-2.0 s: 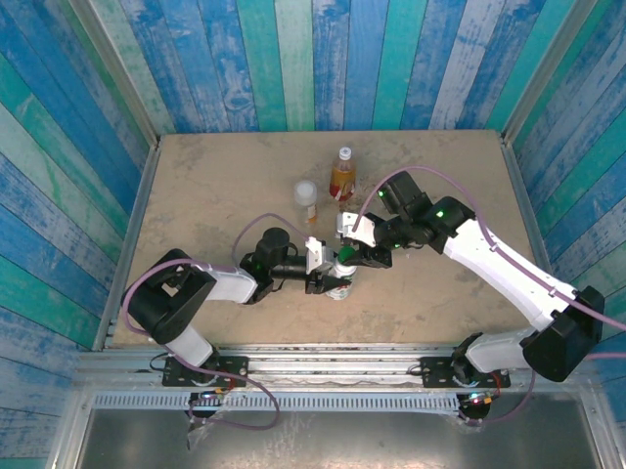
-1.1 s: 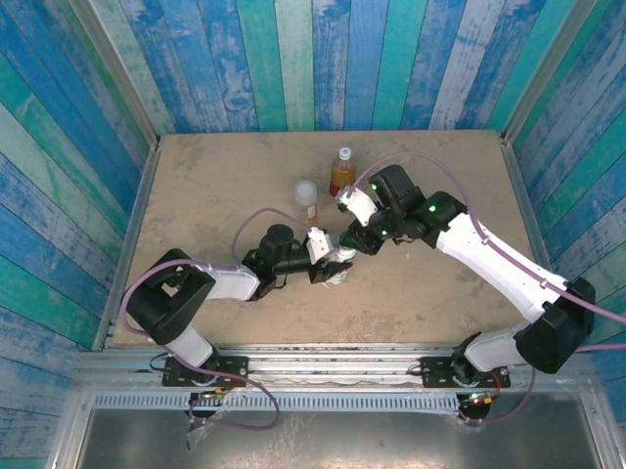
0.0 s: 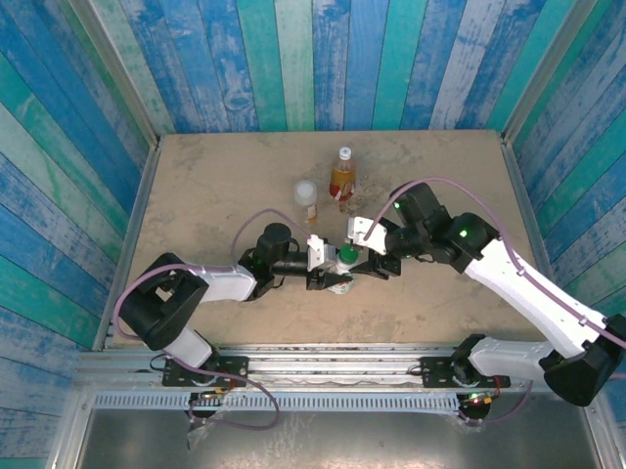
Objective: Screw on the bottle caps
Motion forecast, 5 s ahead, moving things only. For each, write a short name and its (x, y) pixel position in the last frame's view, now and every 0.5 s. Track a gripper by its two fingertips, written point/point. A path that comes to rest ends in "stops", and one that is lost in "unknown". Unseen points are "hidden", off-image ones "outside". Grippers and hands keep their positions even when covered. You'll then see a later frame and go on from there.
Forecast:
white bottle with green cap: (343, 271) (343, 269) (343, 257) (343, 251) (344, 261) (345, 270) (347, 273) (347, 259) (346, 256) (349, 268) (348, 271)
left gripper: (353, 278)/(349, 257) (353, 277)/(349, 255) (354, 263)/(346, 242) (355, 256)/(345, 236) (354, 267)/(348, 247) (354, 279)/(351, 257) (354, 283)/(353, 260) (356, 268)/(350, 245) (355, 264)/(348, 242) (357, 278)/(354, 256) (356, 280)/(354, 258)
right gripper: (348, 271)/(345, 240) (342, 262)/(342, 240) (342, 247)/(346, 229) (341, 239)/(348, 223) (340, 250)/(345, 232) (339, 261)/(343, 240) (338, 263)/(342, 242) (336, 247)/(344, 230) (340, 243)/(350, 224) (352, 254)/(361, 226) (343, 259)/(350, 238)

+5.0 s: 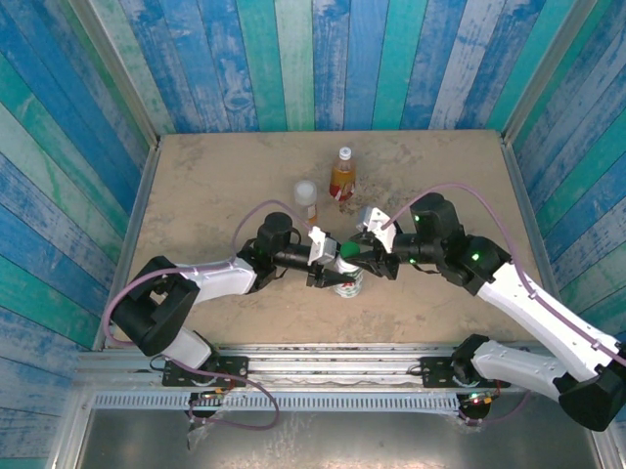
white bottle with green cap: (348, 271) (349, 269) (348, 264) (344, 249) (342, 246) (340, 247) (338, 250) (339, 256) (342, 256) (342, 259) (343, 261)
left gripper: (356, 280)/(354, 258) (357, 279)/(355, 257) (357, 273)/(353, 251) (355, 255)/(346, 234) (352, 252)/(343, 233) (350, 252)/(341, 232) (349, 256)/(339, 231) (357, 268)/(341, 229) (357, 262)/(343, 231) (357, 259)/(348, 241) (356, 261)/(349, 242)
right gripper: (343, 259)/(350, 238) (343, 259)/(350, 238) (342, 253)/(349, 233) (338, 242)/(355, 220) (335, 244)/(360, 217) (331, 244)/(348, 219) (331, 240)/(342, 220) (337, 230)/(348, 216) (348, 232)/(358, 222) (348, 234)/(361, 222) (339, 244)/(349, 229)

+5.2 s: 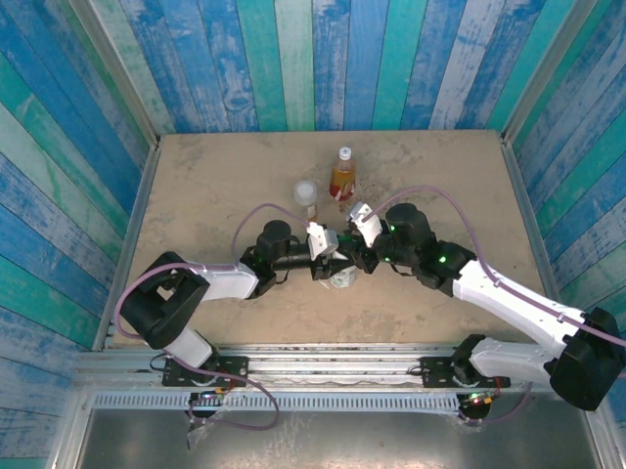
right gripper: (335, 248)/(344, 232) (335, 248)/(344, 232) (336, 240)/(347, 225) (336, 233)/(350, 219) (336, 231)/(350, 216) (335, 234)/(349, 217) (335, 236)/(348, 218) (335, 240)/(346, 221) (336, 245)/(343, 226) (336, 243)/(345, 221) (336, 234)/(346, 217)

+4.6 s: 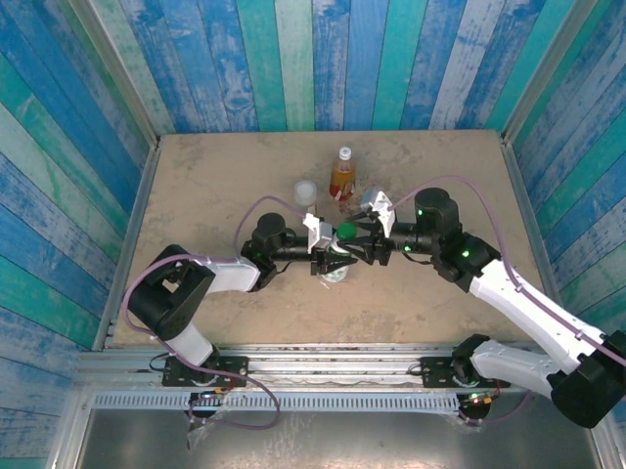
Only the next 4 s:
white bottle with green cap: (338, 253) (337, 250) (333, 244) (336, 238) (351, 227) (366, 218) stops
left gripper: (358, 260)/(350, 238) (358, 256)/(349, 235) (349, 247)/(337, 229) (349, 246)/(332, 221) (343, 248)/(321, 219) (328, 247)/(304, 221) (318, 238)/(290, 215) (259, 209)/(224, 203) (232, 209)/(195, 211)
right gripper: (336, 242)/(346, 219) (335, 233)/(346, 217) (334, 228)/(344, 210) (336, 222)/(349, 204) (348, 213)/(364, 194) (359, 206)/(373, 186) (362, 200)/(382, 176) (411, 203)/(435, 192) (426, 212)/(449, 204)

